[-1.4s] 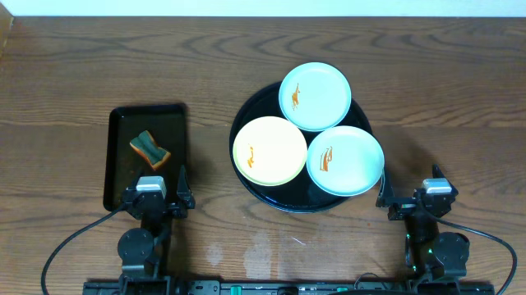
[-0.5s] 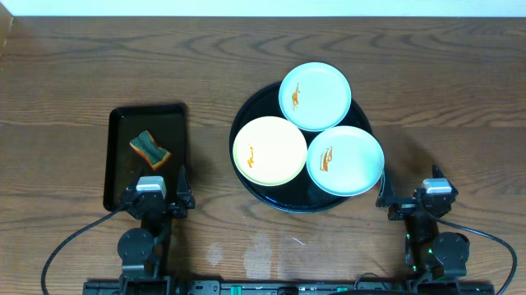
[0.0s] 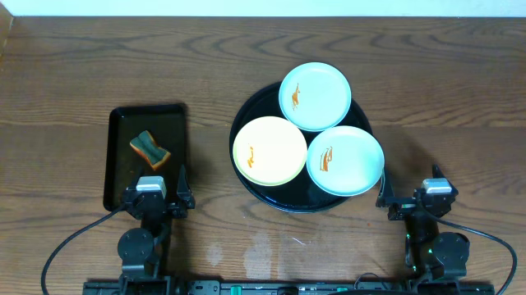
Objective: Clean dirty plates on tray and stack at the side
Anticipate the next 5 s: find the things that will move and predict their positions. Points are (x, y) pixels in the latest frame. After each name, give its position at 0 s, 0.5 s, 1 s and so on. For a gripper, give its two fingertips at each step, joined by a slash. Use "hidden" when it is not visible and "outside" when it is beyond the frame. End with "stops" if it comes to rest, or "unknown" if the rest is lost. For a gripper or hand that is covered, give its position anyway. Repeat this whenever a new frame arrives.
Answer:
robot's left gripper: (145, 170)/(182, 168) (145, 170)/(182, 168) (140, 155)/(181, 157) (114, 146)/(159, 141) (118, 106)/(160, 107) (98, 128)/(130, 110) (90, 142)/(119, 115) (115, 148)/(138, 121) (130, 150)/(155, 127) (132, 159)/(160, 133) (141, 168)/(167, 143)

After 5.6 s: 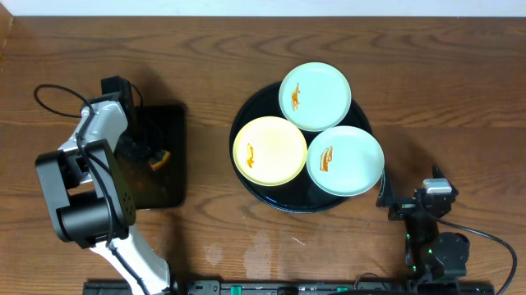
green and orange sponge: (151, 152) (150, 153) (148, 153) (147, 153) (147, 153) (148, 153) (149, 154) (144, 146) (129, 122) (131, 120) (133, 123)
robot's left gripper: (150, 157)/(157, 149) (141, 162)/(157, 146) (145, 151)/(146, 150) (136, 167)/(157, 146) (136, 156)/(154, 138) (142, 163)/(156, 148) (145, 165)/(156, 152) (148, 158)/(150, 156) (124, 121)/(126, 119) (137, 135)/(138, 133) (110, 93)/(112, 91)

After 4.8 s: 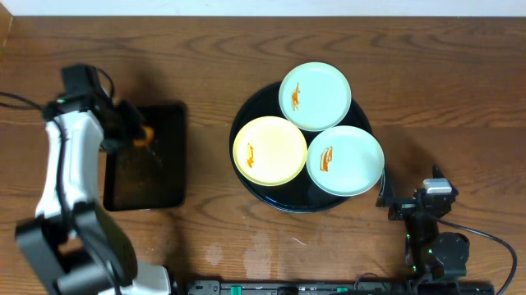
green and orange sponge: (139, 130) (125, 111) (121, 107) (116, 103) (112, 98) (116, 99) (120, 99) (124, 99) stops
robot's left gripper: (136, 130)/(138, 128) (120, 111)/(122, 109) (124, 119)/(126, 117) (135, 139)/(137, 138) (110, 105)/(112, 103) (126, 104)/(128, 103) stops
robot's right gripper: (385, 168)/(431, 165) (385, 168)/(431, 165) (385, 168)/(431, 165) (385, 168)/(431, 165) (380, 169)/(426, 164) (387, 163)/(442, 149) (381, 95)/(432, 65) (318, 80)/(355, 64) (295, 118)/(328, 106) (288, 130)/(306, 123) (292, 140)/(308, 135)

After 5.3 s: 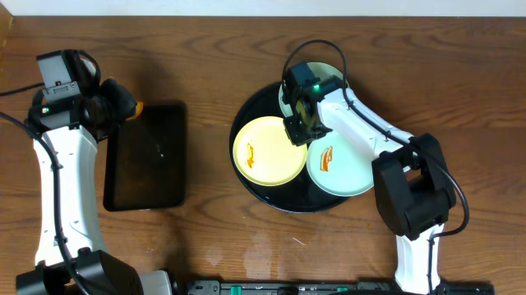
green and orange sponge: (124, 101) (128, 99) (139, 96) (140, 109) (130, 115) (129, 88) (169, 80) (244, 116) (257, 124) (267, 135) (263, 137)
yellow plate: (270, 151) (270, 152) (270, 153) (270, 152) (270, 152) (270, 152) (268, 147) stops
robot's left gripper: (125, 105)/(127, 104) (125, 105)/(127, 104) (142, 100)/(144, 99) (116, 110)/(117, 109) (109, 100)/(111, 98) (137, 123)/(139, 122) (184, 90)/(186, 89) (253, 118)/(255, 118) (256, 122)/(258, 121) (268, 132)/(270, 132) (261, 137)/(263, 137)
robot's right gripper: (296, 140)/(305, 137) (300, 142)/(303, 141) (301, 140)/(301, 140) (300, 139)/(300, 139) (300, 139)/(300, 139) (300, 139)/(300, 139) (299, 135)/(299, 135) (296, 127)/(296, 127) (298, 138)/(298, 138) (296, 139)/(296, 139) (302, 137)/(302, 137)

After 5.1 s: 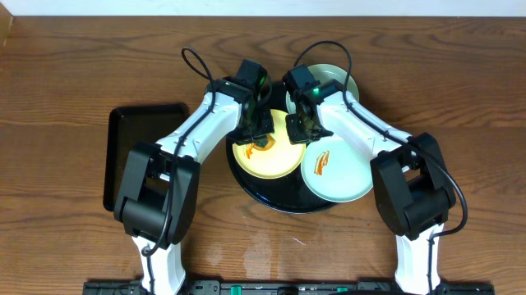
green and orange sponge: (261, 137) (261, 136) (254, 136) (246, 136) (237, 136) (245, 144) (247, 151) (247, 142) (260, 131) (261, 132) hidden
robot's left gripper: (262, 138)/(263, 137) (262, 137)/(264, 137) (271, 144)/(272, 144) (254, 149)/(256, 148) (230, 140)/(232, 139) (245, 139)/(247, 139) (240, 159)/(242, 159) (238, 136)/(240, 135) (264, 129)/(266, 129) (245, 130)/(247, 130) (209, 101)/(211, 100)

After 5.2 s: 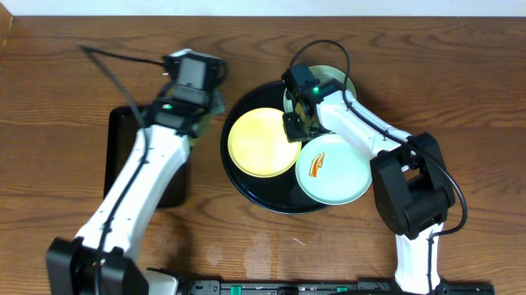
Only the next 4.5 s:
yellow plate: (265, 143) (274, 115) (267, 104) (274, 92) (272, 86) (307, 70) (391, 60) (417, 79) (414, 88) (413, 90)
robot's left gripper: (189, 97)/(191, 96) (144, 114)/(145, 113) stops
robot's right gripper: (299, 132)/(299, 132) (304, 96)/(304, 96) (281, 80)/(281, 80) (286, 61)/(286, 61) (282, 63)/(282, 63) (331, 60)/(331, 60) (439, 60)/(439, 60) (455, 87)/(455, 87) (414, 88)/(445, 103) (332, 97)/(363, 97)

